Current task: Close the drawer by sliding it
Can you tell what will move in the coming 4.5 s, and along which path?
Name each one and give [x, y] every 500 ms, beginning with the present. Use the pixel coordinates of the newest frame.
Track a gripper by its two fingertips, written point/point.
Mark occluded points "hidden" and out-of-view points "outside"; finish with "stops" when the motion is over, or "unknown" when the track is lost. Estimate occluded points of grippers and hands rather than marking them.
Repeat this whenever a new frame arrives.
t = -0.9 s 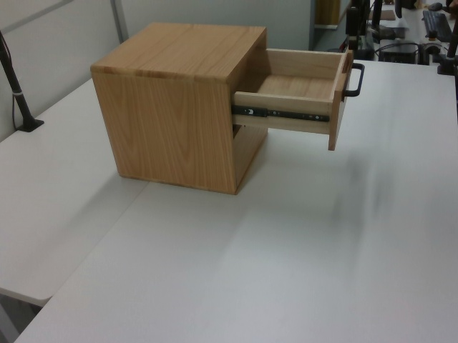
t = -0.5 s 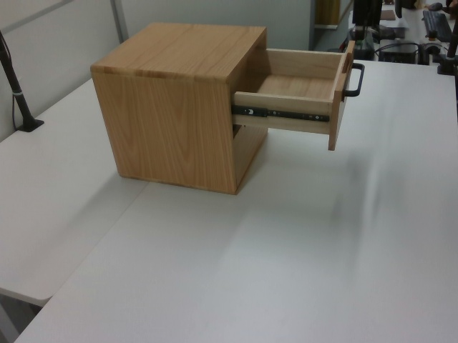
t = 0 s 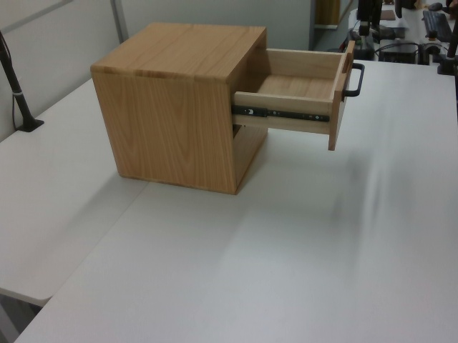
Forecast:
wooden drawer with black handle: [299, 94] [299, 94] [296, 94] [279, 92] [242, 88] [218, 86] [213, 85] stops
gripper: [375, 22]/[367, 35] [388, 38]/[388, 44] [384, 75]/[384, 75] [340, 88]/[340, 89] [299, 83]/[299, 83] [272, 79]/[272, 79] [269, 78]/[268, 78] [326, 60]/[323, 63] [350, 47]/[339, 59] [353, 42]/[340, 53]

